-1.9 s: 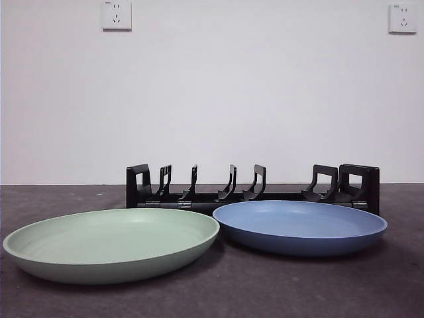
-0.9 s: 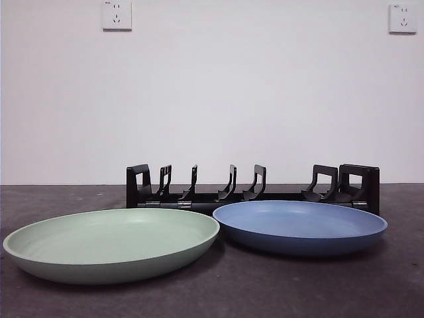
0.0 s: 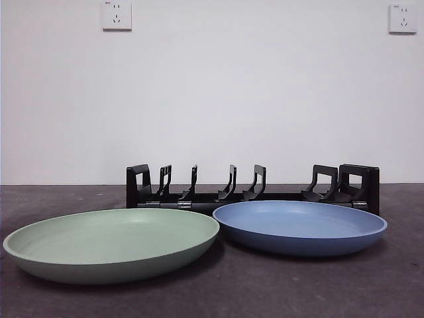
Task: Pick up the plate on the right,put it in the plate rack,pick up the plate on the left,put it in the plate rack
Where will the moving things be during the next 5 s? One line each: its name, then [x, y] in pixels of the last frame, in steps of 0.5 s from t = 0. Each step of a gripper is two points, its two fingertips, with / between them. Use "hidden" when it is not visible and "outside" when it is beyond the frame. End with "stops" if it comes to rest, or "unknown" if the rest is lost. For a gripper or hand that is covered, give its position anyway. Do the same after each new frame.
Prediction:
blue plate: [299, 228] [299, 228] [299, 228] [299, 228] [299, 228] [299, 228] [301, 228] [323, 198] [298, 43] hidden hidden
right gripper: outside outside outside outside [356, 141]/[418, 148] [336, 216]/[394, 221] [357, 228]/[366, 229] [380, 177]/[385, 178] outside outside outside

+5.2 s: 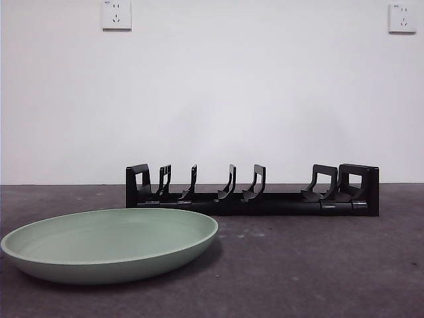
blue plate: hidden [230, 10] [216, 18] [200, 30] [197, 65] [189, 106] [186, 144] [185, 151] stops
left gripper: outside outside outside outside [205, 40]/[209, 39] [199, 88]/[203, 87] [198, 132]/[202, 132] [178, 155]/[198, 154] [169, 89]/[191, 85] outside outside
right gripper: outside outside outside outside outside outside outside outside outside [243, 68]/[305, 102] [185, 186]/[245, 202]

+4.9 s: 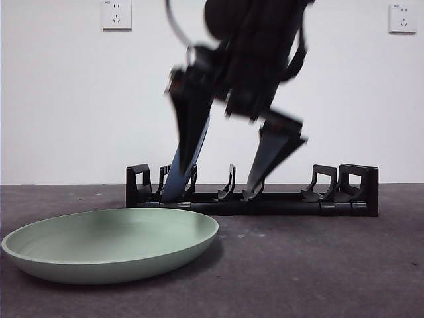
green plate: [109, 246] [109, 246] [108, 247] [117, 242] [162, 88] [166, 10] [162, 13] [164, 22] [187, 27] [232, 15] [272, 34]
left gripper: outside outside outside outside outside [80, 12]/[96, 0] [94, 5]/[98, 2] [102, 1]/[106, 0] outside outside outside
right gripper: [183, 174]/[249, 193] [190, 217]/[236, 225] [197, 232]/[215, 234] [212, 211]/[217, 211] [244, 78]/[249, 79] [243, 20]/[247, 23] [241, 19]/[249, 25] [235, 15]/[252, 27] outside outside outside

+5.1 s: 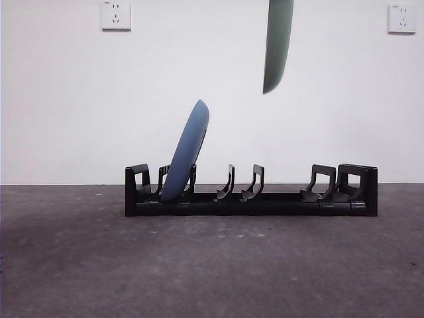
green plate: [279, 40] [258, 78] [249, 123] [249, 151] [254, 151] stops
left gripper: outside [273, 59]/[278, 58] [264, 112]/[268, 112] [262, 142]/[266, 141] [249, 142]/[284, 141] [231, 62]/[270, 50] outside outside outside outside outside

